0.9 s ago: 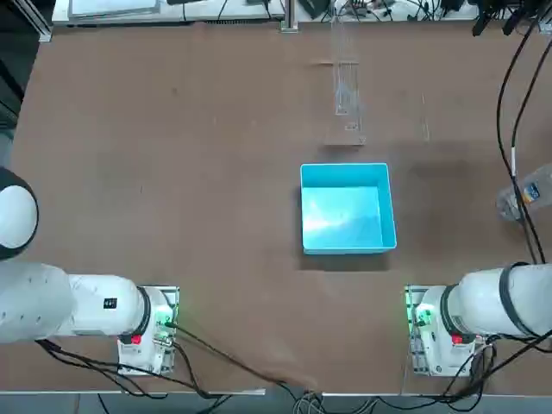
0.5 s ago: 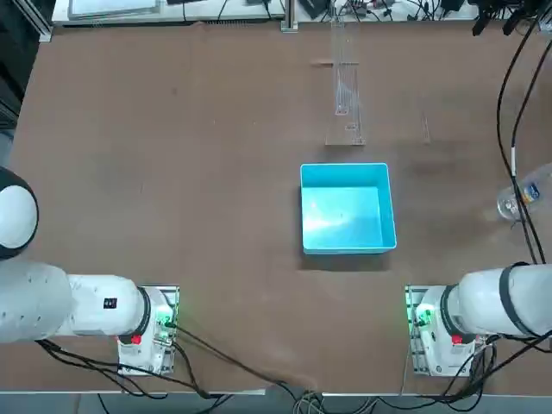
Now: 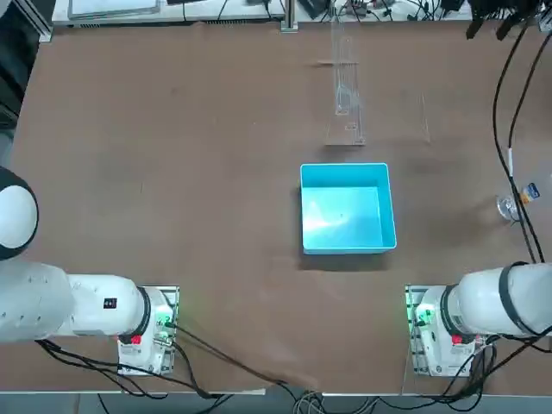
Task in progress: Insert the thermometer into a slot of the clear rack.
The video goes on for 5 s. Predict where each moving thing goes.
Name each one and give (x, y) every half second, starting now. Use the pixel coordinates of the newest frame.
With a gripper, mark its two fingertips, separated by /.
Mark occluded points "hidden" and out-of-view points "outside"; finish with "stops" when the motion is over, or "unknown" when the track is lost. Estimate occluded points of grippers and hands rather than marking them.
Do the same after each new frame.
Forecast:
thin glass thermometer: (425, 118) (425, 118) (425, 118) (425, 118) (425, 118) (425, 118) (425, 118) (425, 118) (426, 119) (427, 110) (424, 95)
right gripper: (469, 38)/(499, 39) (458, 62)/(485, 61) (442, 83)/(466, 81) (428, 100)/(449, 98) (421, 109)/(439, 107) (419, 112)/(435, 111) (417, 116)/(430, 116) (417, 117)/(428, 117) (419, 116)/(426, 117) (420, 107)/(427, 107) (417, 90)/(425, 90)

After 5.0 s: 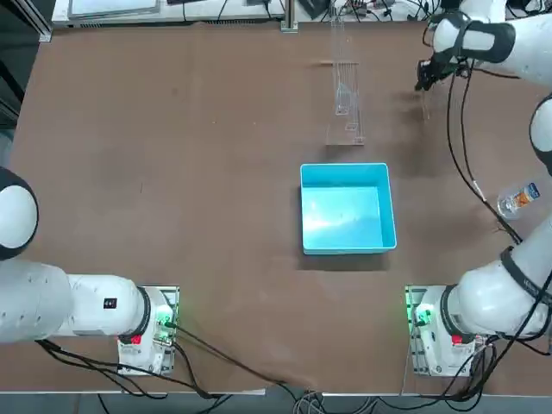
thin glass thermometer: (424, 95) (406, 74) (377, 71) (368, 74) (359, 78) (356, 81) (354, 83) (353, 86) (353, 88) stops
right gripper: (417, 90)/(425, 90) (400, 69)/(409, 71) (372, 64)/(380, 67) (364, 67)/(372, 71) (356, 71)/(364, 75) (352, 73)/(361, 77) (350, 75)/(360, 80) (355, 74)/(367, 78) (383, 64)/(400, 65) (410, 54)/(432, 53) (440, 43)/(467, 38)

